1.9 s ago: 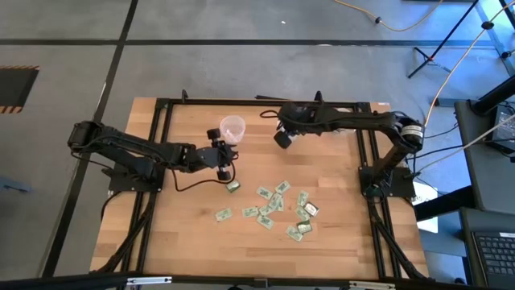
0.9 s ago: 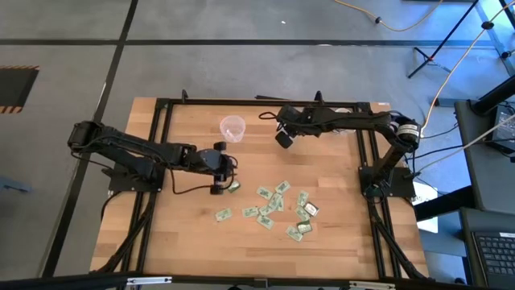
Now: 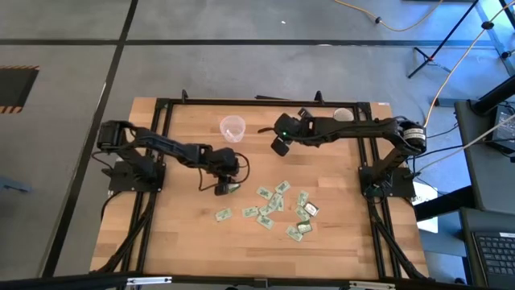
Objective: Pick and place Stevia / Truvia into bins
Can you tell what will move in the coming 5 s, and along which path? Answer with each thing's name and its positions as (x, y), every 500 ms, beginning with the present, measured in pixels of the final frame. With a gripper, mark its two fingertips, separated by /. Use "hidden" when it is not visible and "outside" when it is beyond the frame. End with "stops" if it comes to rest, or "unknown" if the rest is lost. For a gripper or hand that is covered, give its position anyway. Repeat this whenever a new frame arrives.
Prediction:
dark green sweetener packet: (233, 186) (233, 186) (233, 184) (232, 158) (232, 134) (233, 132) (234, 131) (234, 130) hidden (233, 132) (233, 132)
robot's left gripper: (236, 177)/(235, 182) (235, 179)/(234, 183) (235, 181)/(235, 181) (232, 170)/(232, 170) (231, 128)/(231, 129) (232, 124)/(232, 124) (234, 124)/(234, 124) (233, 126)/(234, 129) (237, 125)/(238, 129) (239, 145)/(239, 149) (231, 189)/(229, 193)
robot's right gripper: (281, 131)/(285, 127) (280, 133)/(284, 129) (280, 133)/(284, 129) (282, 132)/(286, 128) (296, 135)/(301, 130) (293, 148)/(297, 144) (287, 157)/(289, 152) (289, 150)/(290, 145) (283, 158)/(284, 153) (293, 170)/(292, 164) (298, 165)/(297, 159)

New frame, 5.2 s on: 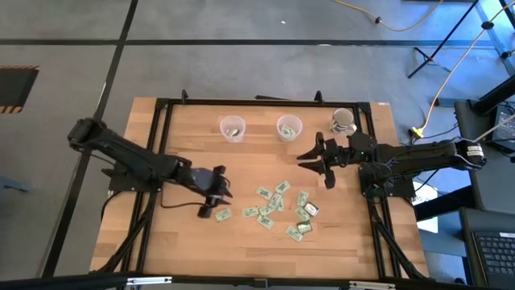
pale green sweetener packet: (224, 214) (224, 214) (224, 214) (224, 215) (224, 216) (224, 215) (224, 214) (229, 206) (249, 172) (258, 163) (259, 162)
robot's left gripper: (232, 197)/(230, 204) (230, 207)/(228, 213) (228, 208)/(227, 213) (226, 209)/(225, 211) (225, 210)/(223, 216) (226, 212)/(225, 214) (228, 210)/(228, 210) (235, 203)/(235, 203) (249, 163)/(249, 163) (258, 159)/(258, 159) (257, 156)/(257, 156)
robot's right gripper: (298, 165)/(297, 159) (298, 167)/(297, 161) (298, 167)/(297, 161) (298, 168)/(297, 162) (298, 168)/(297, 162) (298, 169)/(297, 163) (298, 169)/(297, 163) (298, 169)/(297, 163) (292, 167)/(291, 161) (275, 170)/(275, 164) (261, 168)/(261, 163)

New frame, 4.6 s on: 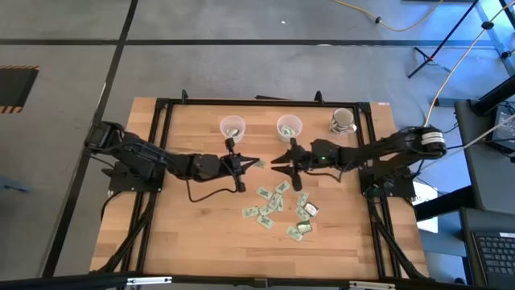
pale green sweetener packet: (259, 163) (259, 162) (259, 161) (259, 160) (261, 156) (277, 136) (286, 128) stops
robot's left gripper: (259, 159)/(259, 159) (257, 156)/(257, 156) (257, 157)/(257, 157) (257, 157)/(257, 157) (251, 153)/(253, 158) (250, 160)/(251, 165) (250, 160)/(251, 164) (250, 160)/(251, 164) (254, 176)/(254, 180) (262, 190)/(261, 195) (260, 187)/(259, 194)
robot's right gripper: (270, 169)/(270, 163) (261, 168)/(261, 163) (261, 166)/(261, 161) (261, 163)/(261, 163) (261, 162)/(261, 162) (286, 134)/(286, 134) (291, 130)/(291, 130) (290, 131)/(291, 129) (289, 133)/(292, 130) (290, 148)/(293, 145) (292, 150)/(294, 146)

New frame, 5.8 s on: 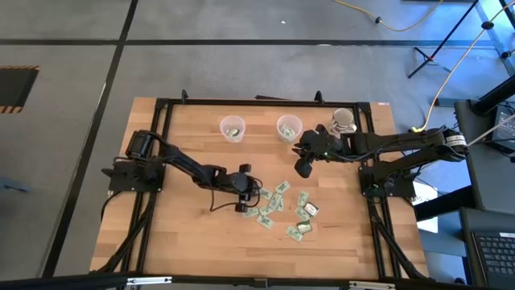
pale green sweetener packet: (265, 193) (265, 193) (264, 183) (264, 168) (265, 166) (266, 166) (270, 161) (278, 147) (286, 130) hidden hidden
robot's left gripper: (259, 189)/(259, 194) (260, 192)/(260, 194) (259, 187)/(259, 187) (260, 164)/(260, 165) (259, 165)/(259, 166) (262, 165)/(262, 165) (261, 164)/(261, 165) (256, 158)/(258, 164) (257, 173)/(258, 178) (255, 181)/(255, 185) (255, 181)/(255, 186)
robot's right gripper: (292, 150)/(294, 146) (292, 150)/(294, 146) (290, 157)/(292, 153) (277, 170)/(279, 166) (272, 169)/(274, 165) (270, 169)/(271, 166) (270, 168)/(270, 168) (275, 161)/(275, 161) (294, 135)/(294, 135) (296, 129)/(296, 129) (295, 132)/(296, 131)

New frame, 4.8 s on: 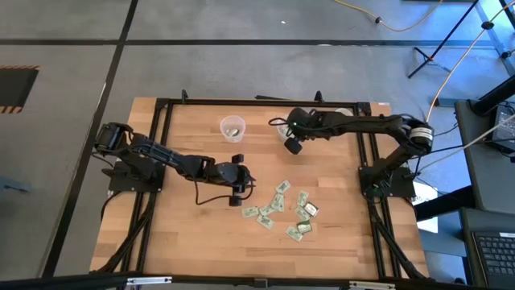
pale green sweetener packet: (282, 187) (282, 187) (282, 187) (282, 187) (282, 187) (282, 180) (283, 162) (286, 142) (288, 126) (287, 127) hidden
robot's right gripper: (296, 132)/(296, 132) (295, 131)/(298, 127) (289, 170)/(289, 166) (285, 183)/(284, 178) (285, 185)/(285, 182) (286, 182)/(286, 181) (284, 142)/(284, 142) (295, 121)/(295, 121) (295, 124)/(295, 123) (295, 125)/(295, 125) (291, 129)/(294, 126)

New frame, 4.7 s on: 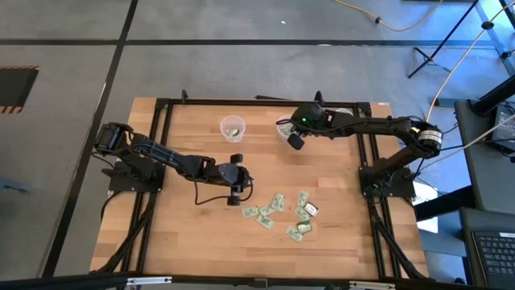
pale green sweetener packet: (303, 198) (303, 198) hidden hidden hidden (302, 198) (302, 198) (301, 198) (300, 197) hidden (286, 132)
robot's right gripper: (294, 125)/(296, 124) (285, 153)/(286, 149) (283, 190)/(283, 186) (304, 198)/(304, 195) (307, 198)/(308, 195) (307, 196)/(307, 195) (304, 196)/(305, 193) (304, 196)/(305, 194) (302, 195)/(302, 195) (293, 170)/(293, 170) (292, 125)/(292, 124)

